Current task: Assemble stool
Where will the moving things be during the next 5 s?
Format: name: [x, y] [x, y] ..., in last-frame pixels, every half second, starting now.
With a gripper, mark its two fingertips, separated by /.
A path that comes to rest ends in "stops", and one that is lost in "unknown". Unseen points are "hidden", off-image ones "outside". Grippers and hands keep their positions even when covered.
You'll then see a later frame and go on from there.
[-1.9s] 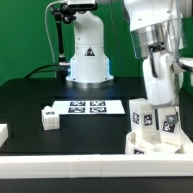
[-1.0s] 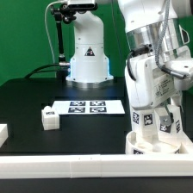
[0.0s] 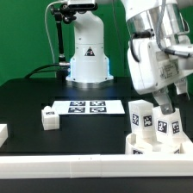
gripper: [183, 103]/[171, 112] [179, 103]/[176, 110] [171, 101]/outside [168, 102]/outside [161, 103]/outside [160, 103]/outside [159, 105]/[185, 99] [156, 116]/[182, 110] [161, 121]/[186, 114] [167, 119]/[181, 116] [165, 118]/[183, 117]

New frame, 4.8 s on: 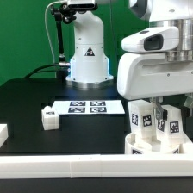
white stool leg: [169, 126] [170, 127] [171, 127] [172, 127] [175, 128] [177, 129] [178, 129] [175, 129] [172, 128] stops
white stool leg: [142, 121] [143, 120] [143, 120] [144, 121] [143, 121] [144, 121] [146, 118] [147, 116] [145, 119] stops
gripper: [166, 119]/[182, 116] [163, 118]/[182, 118] [160, 118]/[179, 119] [162, 117]/[178, 120] [165, 117]/[176, 121] [169, 117]/[174, 122] [172, 116]/[170, 122] [179, 116]/[174, 121] [182, 114]/[174, 123] [161, 100]/[166, 106] [161, 100]/[166, 106]

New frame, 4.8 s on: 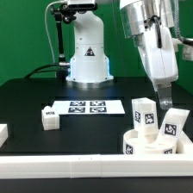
gripper: [162, 100]/[167, 106] [119, 101]/[136, 104] [84, 103]/[102, 105] [69, 106]/[99, 107] [61, 107]/[96, 106] [39, 111]/[72, 112] [32, 111]/[65, 112] [35, 117]/[66, 115] [37, 119]/[67, 116] [35, 120]/[64, 121] [31, 118]/[60, 119]

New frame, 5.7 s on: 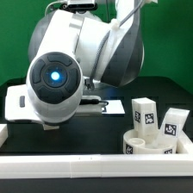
white stool leg: [50, 119] [50, 119] [50, 119] [53, 118] [53, 110] [58, 99] [59, 100] [76, 100] [95, 96] [115, 93] [133, 100]
gripper: [40, 117]/[68, 116] [38, 116]/[66, 115] [39, 119]/[67, 118] [46, 120]/[61, 120] [44, 114]/[59, 114] [50, 99]/[66, 100] [51, 100]/[68, 102] [67, 96]/[85, 99] [82, 96]/[101, 98] [106, 78]/[126, 79] [124, 82]/[144, 82]

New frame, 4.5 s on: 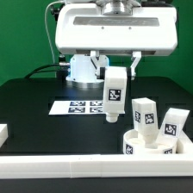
white stool leg: [115, 93] [133, 100] [138, 108] [139, 114] [141, 120] [140, 122] [138, 122] [136, 122] stops
gripper: [106, 78]/[126, 79] [124, 82]/[144, 82] [131, 91]/[150, 91] [129, 100]/[148, 100] [131, 103]/[150, 104] [132, 108]/[151, 108] [126, 107]/[154, 108] [121, 100]/[158, 101] [118, 93]/[155, 94] [121, 98]/[156, 97] [119, 94]/[155, 94]

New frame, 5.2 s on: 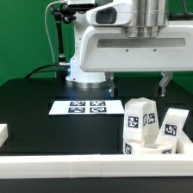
white stool leg: [172, 128] [172, 128] [172, 128] [172, 128] [172, 128] [172, 128] [172, 128] [171, 129] [172, 131] [173, 134] [173, 134]
white stool leg: [146, 118] [146, 118] [146, 118] [146, 118] [146, 118] [146, 118] [146, 118] [146, 118] [151, 119] [155, 121] [155, 121]
round white stool seat: [150, 144] [150, 144] [150, 144] [150, 144] [150, 144] [150, 144] [150, 144] [149, 144] [152, 146] [154, 147] [154, 147]
gripper: [119, 95]/[155, 94] [118, 96]/[154, 96] [113, 98]/[149, 97] [112, 99]/[147, 97] [110, 97]/[147, 98] [115, 99]/[148, 103] [118, 107]/[152, 110] [126, 108]/[144, 110] [126, 109]/[140, 111] [132, 108]/[142, 111] [136, 108]/[141, 112]

